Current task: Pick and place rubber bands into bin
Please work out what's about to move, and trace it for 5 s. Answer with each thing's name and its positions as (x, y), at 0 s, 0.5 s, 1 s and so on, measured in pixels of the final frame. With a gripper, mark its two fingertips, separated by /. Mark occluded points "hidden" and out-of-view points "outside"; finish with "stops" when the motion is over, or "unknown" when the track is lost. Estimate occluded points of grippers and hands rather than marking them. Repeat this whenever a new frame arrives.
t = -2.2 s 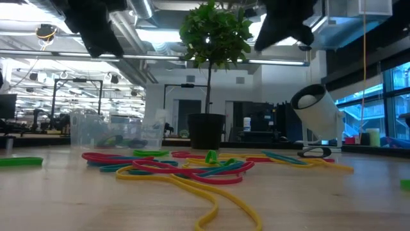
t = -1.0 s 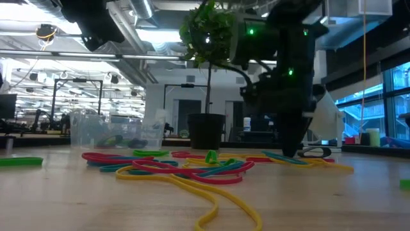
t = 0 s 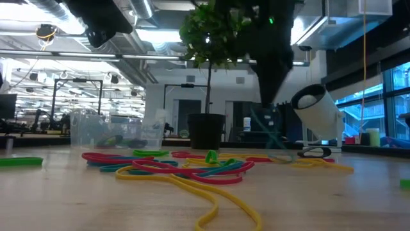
teal rubber band: (272, 136) hidden hidden hidden hidden hidden hidden (124, 134) (125, 141) stops
robot's left gripper: (131, 30)/(131, 30) (139, 25)/(137, 18) (168, 21)/(165, 6) (170, 31)/(170, 30) (162, 50)/(162, 50) (139, 76)/(139, 76) (124, 101)/(124, 101) (122, 107)/(125, 105) (112, 70)/(114, 67) (62, 68)/(67, 63) outside
robot's right gripper: (265, 108)/(265, 108) (209, 40)/(209, 40) (170, 5)/(170, 5) (169, 3)/(170, 4) (193, 28)/(200, 35) (214, 39)/(222, 45) (259, 73)/(265, 74) (326, 75)/(327, 78) (338, 101)/(338, 102) (332, 101)/(332, 101) (337, 99)/(337, 100)

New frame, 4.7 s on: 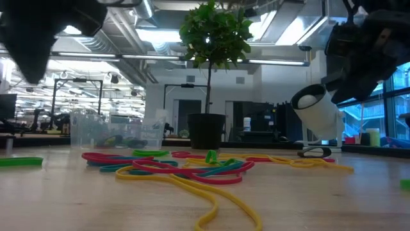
green rubber band: (20, 162) (20, 162) (17, 163) (18, 163) (18, 163) (16, 113) (40, 103) (80, 118) (121, 134) (130, 138) (131, 139)
robot's left gripper: (32, 84)/(36, 79) outside outside (33, 79)/(33, 79) outside outside (95, 54)/(95, 54) (126, 112)/(126, 112) (124, 115)/(129, 115) (153, 87)/(154, 86) (164, 66)/(164, 66)
robot's right gripper: (334, 101)/(334, 101) (340, 99)/(340, 100) (340, 99)/(339, 99) (339, 99)/(339, 99) (340, 99)/(339, 100) (342, 98)/(342, 99) (341, 97)/(340, 98) (335, 96)/(335, 97) (329, 96)/(329, 97) (343, 100)/(343, 101) (370, 98)/(370, 98)

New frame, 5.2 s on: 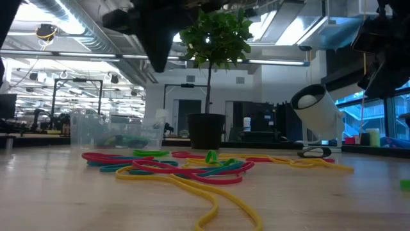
red rubber band: (116, 158) (116, 158) (116, 158) (130, 110) (144, 61) (142, 84) (131, 116) (117, 136) (117, 141) stops
robot's left gripper: (157, 72)/(158, 72) (97, 120)/(110, 123) (104, 160)/(112, 161) (133, 107)/(133, 107) (164, 26)/(164, 26) (150, 51)/(150, 51) (134, 104)/(134, 104) (123, 115)/(126, 115) (116, 96)/(124, 97) (144, 53)/(145, 52) (170, 71)/(170, 71)
robot's right gripper: (370, 95)/(369, 95) (375, 94)/(374, 94) (375, 93)/(374, 94) (374, 93)/(374, 93) (371, 90)/(371, 90) (356, 86)/(356, 87) (331, 80)/(331, 80) (321, 87)/(321, 87) (321, 89)/(322, 89) (323, 91)/(323, 91) (316, 72)/(316, 72)

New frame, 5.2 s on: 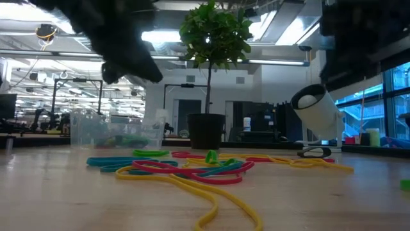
wide black rubber band: hidden hidden hidden (373, 141) (282, 129) (191, 117) (120, 113) (127, 135) (127, 135) (127, 135) hidden
robot's left gripper: (160, 78)/(160, 78) (147, 39)/(147, 39) (140, 34)/(140, 34) (130, 32)/(130, 31) (107, 47)/(107, 47) (103, 44)/(103, 44) (98, 43)/(98, 43) (100, 44)/(100, 44) (101, 58)/(101, 58) (126, 77)/(126, 77) (137, 117)/(137, 116)
robot's right gripper: (321, 78)/(321, 78) (408, 130)/(406, 129) outside (375, 140)/(376, 140) (216, 55)/(216, 55) (134, 82)/(136, 83) (118, 96)/(131, 102) (134, 85)/(142, 89) (179, 83)/(180, 83) (292, 89)/(292, 89) (370, 103)/(370, 103)

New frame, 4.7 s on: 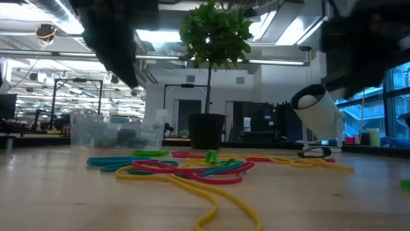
teal rubber band: (117, 162) (117, 162) (117, 161) (129, 79) (112, 112) (110, 128) (111, 134) (111, 137) stops
robot's left gripper: (134, 86)/(134, 86) (128, 147)/(130, 147) (112, 169)/(112, 169) (131, 80)/(131, 80) (113, 100)/(113, 100) (114, 123)/(115, 123) (115, 122)/(117, 124) (135, 93)/(135, 93) (170, 56)/(170, 56) (206, 63)/(206, 63) (191, 72)/(191, 72)
robot's right gripper: (346, 99)/(346, 99) (372, 102)/(372, 102) (358, 90)/(357, 91) (347, 89)/(347, 89) (323, 77)/(323, 77) (313, 71)/(313, 71) (311, 73)/(311, 73) (326, 89)/(326, 89) (329, 99)/(329, 99) (333, 101)/(333, 101) (315, 117)/(311, 118)

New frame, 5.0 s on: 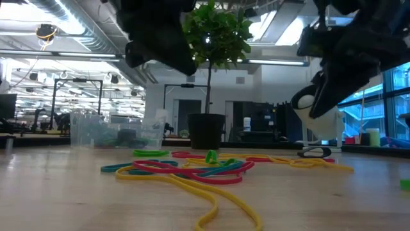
yellow rubber band: (258, 158) (257, 158) (256, 157) (195, 111) (142, 81) (120, 116) (117, 139) stops
robot's left gripper: (191, 72)/(191, 72) (168, 86)/(168, 86) (111, 74)/(111, 74) (81, 81)/(81, 81) (74, 87)/(74, 87) (73, 82)/(73, 82) (72, 85)/(72, 85) (95, 92)/(95, 92) (132, 92)/(132, 92) (145, 135)/(147, 135) (137, 155)/(144, 155)
robot's right gripper: (315, 117)/(311, 118) (269, 128)/(268, 132) (252, 170)/(256, 167) (205, 117)/(205, 117) (145, 55)/(145, 55) (118, 92)/(120, 92) (136, 89)/(147, 93) (156, 82)/(157, 82) (243, 86)/(243, 86) (317, 103)/(317, 103) (330, 104)/(330, 104)

